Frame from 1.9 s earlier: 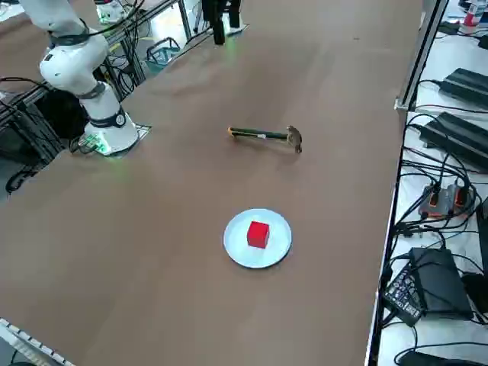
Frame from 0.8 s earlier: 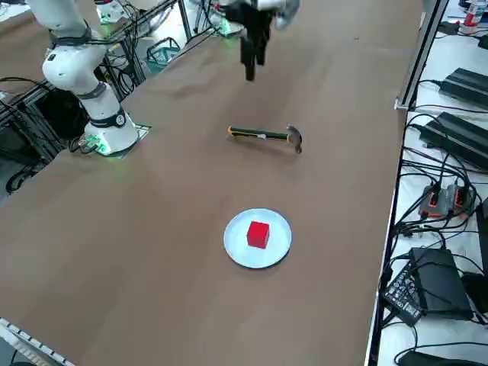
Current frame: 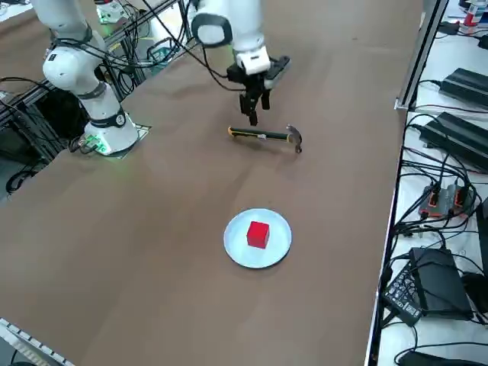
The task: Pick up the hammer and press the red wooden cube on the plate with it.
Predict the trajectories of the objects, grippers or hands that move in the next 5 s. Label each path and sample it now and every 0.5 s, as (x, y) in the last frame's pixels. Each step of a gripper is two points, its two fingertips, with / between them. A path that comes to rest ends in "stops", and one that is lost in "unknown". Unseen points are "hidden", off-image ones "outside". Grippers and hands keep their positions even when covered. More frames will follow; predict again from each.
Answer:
claw hammer with black and yellow handle: (270, 136) (270, 136) (271, 136) (272, 135) (270, 136) (256, 145) (243, 153) (232, 176) (225, 197) (226, 199) (228, 202)
gripper: (259, 125)/(272, 109) (267, 139)/(282, 123) (275, 146)/(290, 132) (278, 147)/(289, 136) (285, 142)/(289, 139) (285, 140)/(288, 137) (263, 160)/(266, 155) (238, 194)/(242, 189) (236, 215)/(240, 211) (242, 212)/(246, 207) (239, 210)/(243, 205)

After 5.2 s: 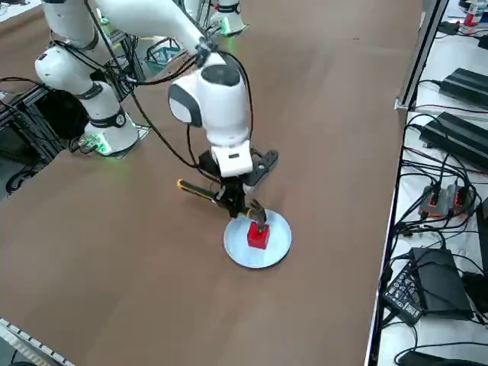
claw hammer with black and yellow handle: (229, 203) (228, 202) (228, 202) (231, 189) (243, 150) (258, 139) (274, 127) stops
gripper: (240, 217)/(244, 212) (242, 207)/(246, 202) (237, 213)/(241, 207) (245, 208)/(249, 203) (263, 147)/(265, 142) (283, 127)/(284, 123) (288, 134)/(290, 130) (289, 136)/(291, 132) (288, 137)/(294, 123) (288, 113)/(297, 96) (281, 89)/(288, 70)

